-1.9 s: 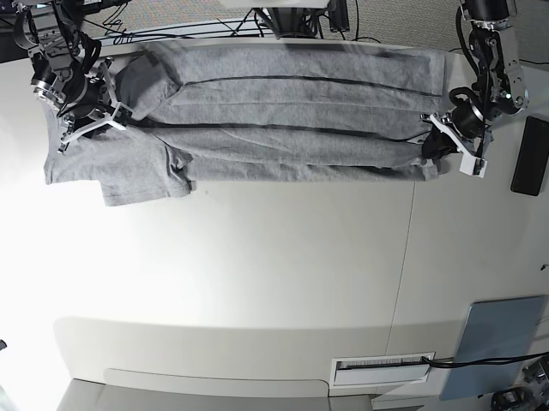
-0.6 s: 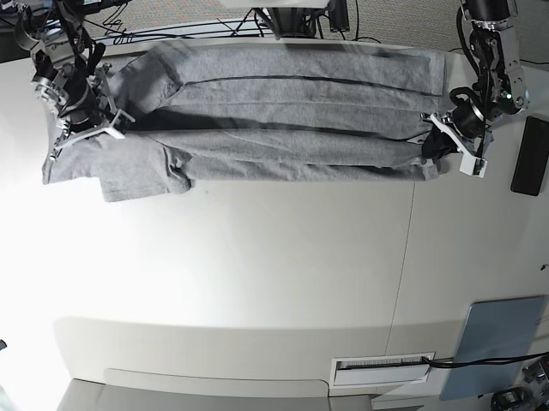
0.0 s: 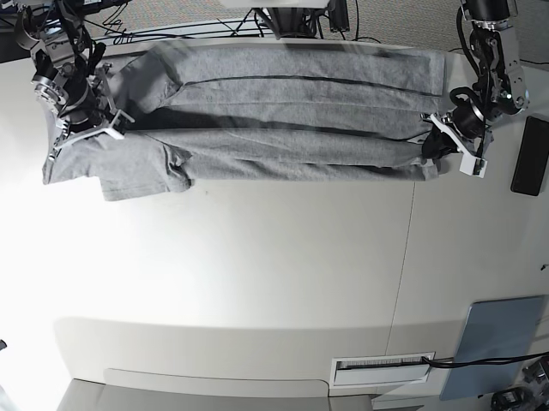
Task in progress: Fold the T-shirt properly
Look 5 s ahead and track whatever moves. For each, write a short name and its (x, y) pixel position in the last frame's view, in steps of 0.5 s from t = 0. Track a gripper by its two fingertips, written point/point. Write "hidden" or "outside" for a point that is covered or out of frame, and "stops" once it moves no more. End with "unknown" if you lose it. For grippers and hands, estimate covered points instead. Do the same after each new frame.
robot's left gripper: (428, 160)/(426, 159) (431, 174)/(429, 173) (428, 153)/(426, 153) (439, 150)/(438, 149) (449, 153)/(429, 143) (435, 164)/(416, 155) stops
robot's right gripper: (92, 127)/(91, 129) (95, 134)/(94, 136) (95, 134)/(93, 136) (95, 134)/(94, 136) (96, 134)/(95, 136) (101, 190)/(99, 191) (88, 171)/(86, 172) (86, 138)/(85, 140) (89, 124)/(88, 125) (97, 109)/(84, 132) (123, 153)/(103, 173)

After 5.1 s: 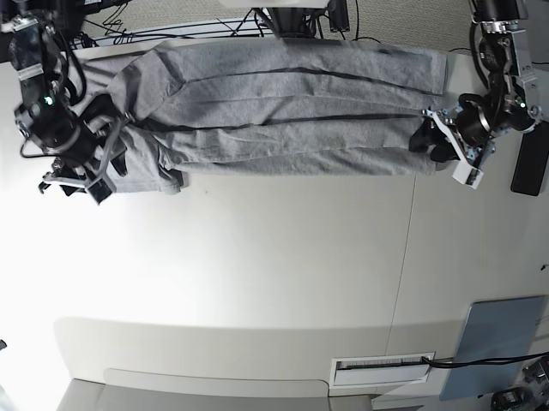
robot's left gripper: (431, 162)/(411, 153) (418, 160)/(399, 152) (418, 160)/(399, 152) (418, 160)/(399, 152) (418, 160)/(399, 152) (420, 158)/(400, 150) (420, 158)/(401, 150) (420, 158)/(401, 150) (420, 158)/(401, 151) (425, 147)/(405, 140) (454, 138)/(436, 140)
robot's right gripper: (122, 163)/(102, 180) (97, 186)/(75, 192) (101, 186)/(81, 190) (107, 179)/(88, 185) (126, 181)/(119, 182) (133, 184)/(131, 186) (157, 104)/(155, 106) (161, 57)/(159, 59) (164, 52)/(159, 58) (171, 77)/(158, 93) (173, 90)/(160, 106)

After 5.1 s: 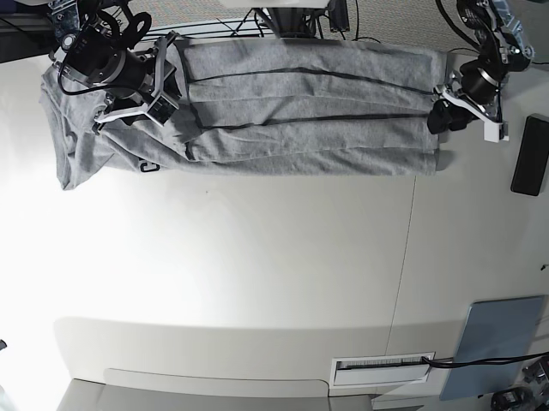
grey printed T-shirt: (242, 109) (242, 109) (242, 109) (243, 109) (252, 110) (262, 112) (240, 111) (220, 111) (211, 112) stops
robot's left gripper: (452, 134)/(435, 136) (454, 120)/(437, 124) (436, 123)/(423, 128) (431, 121)/(429, 122) (443, 130)/(442, 131) (450, 143)/(448, 143) (358, 144)/(356, 143) (274, 148)/(272, 147) (241, 146)/(237, 144) (257, 140)/(239, 122) (295, 149)/(273, 134)
robot's right gripper: (173, 90)/(160, 106) (173, 89)/(160, 106) (173, 89)/(160, 106) (173, 89)/(160, 106) (175, 91)/(161, 108) (144, 123)/(128, 137) (73, 154)/(55, 164) (67, 148)/(49, 156) (48, 149)/(30, 156) (48, 144)/(30, 150) (46, 130)/(29, 136)

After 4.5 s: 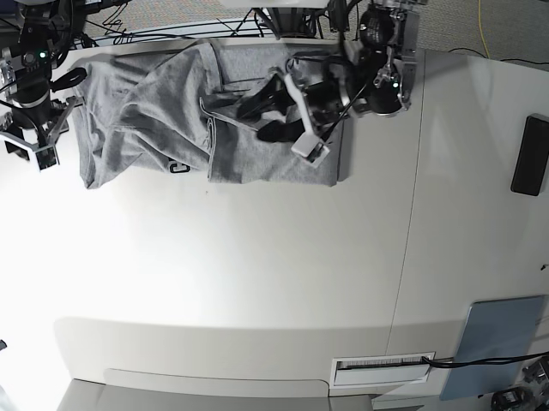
robot's left gripper: (257, 140)/(239, 122) (295, 149)/(273, 134) (277, 138)/(259, 126) (239, 105)/(233, 98) (242, 122)/(227, 101) (341, 188)/(318, 178) (411, 175)/(389, 167) (389, 168)/(369, 159) (389, 168)/(369, 159) (389, 168)/(369, 159) (386, 164)/(366, 156)
robot's right gripper: (48, 144)/(30, 150) (46, 130)/(29, 136) (46, 130)/(29, 136) (47, 131)/(29, 136) (47, 131)/(30, 137) (69, 141)/(51, 146) (61, 138)/(45, 142) (80, 118)/(66, 119) (89, 111)/(76, 113) (92, 113)/(79, 116) (75, 120)/(56, 122)

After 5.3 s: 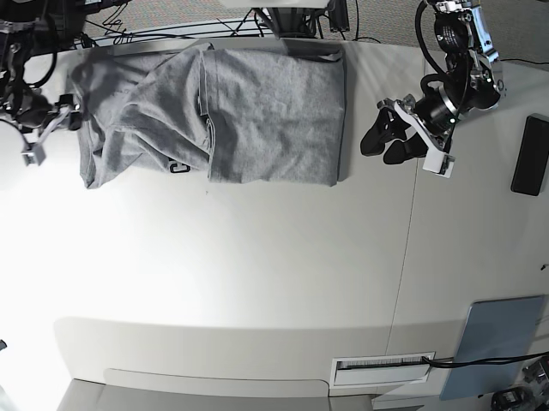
grey printed T-shirt: (211, 112) (212, 112) (213, 112) (216, 112) (185, 118) (218, 122) (237, 122) (255, 123) stops
robot's left gripper: (386, 164)/(366, 156) (386, 164)/(366, 156) (386, 164)/(366, 156) (386, 164)/(366, 156) (388, 162)/(367, 154) (386, 157)/(366, 149) (386, 156)/(365, 148) (386, 154)/(365, 146) (366, 146)/(364, 145) (325, 107)/(324, 105) (280, 65)/(278, 63)
robot's right gripper: (83, 117)/(64, 119) (110, 116)/(94, 116) (124, 113)/(110, 113) (137, 119)/(126, 119) (100, 126)/(97, 126) (156, 148)/(152, 151) (247, 138)/(243, 140) (307, 117)/(294, 130) (207, 172)/(206, 172) (204, 181)/(204, 181) (205, 176)/(205, 176)

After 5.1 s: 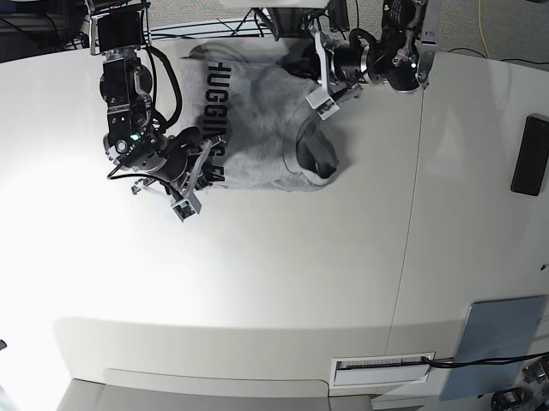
grey printed T-shirt: (259, 123) (281, 134) (292, 139) (294, 139) stops
robot's left gripper: (286, 70)/(285, 69) (347, 118)/(345, 117) (360, 164)/(358, 163) (354, 183)/(351, 181) (403, 176)/(401, 176) (455, 121)/(453, 121) (454, 62)/(451, 62) outside outside outside (355, 4)/(350, 5)
robot's right gripper: (205, 175)/(205, 175) (201, 163)/(200, 163) (213, 107)/(213, 107) (242, 88)/(242, 88) (159, 135)/(159, 135) (124, 107)/(123, 107) (98, 51)/(98, 51) outside outside outside (161, 1)/(160, 1)

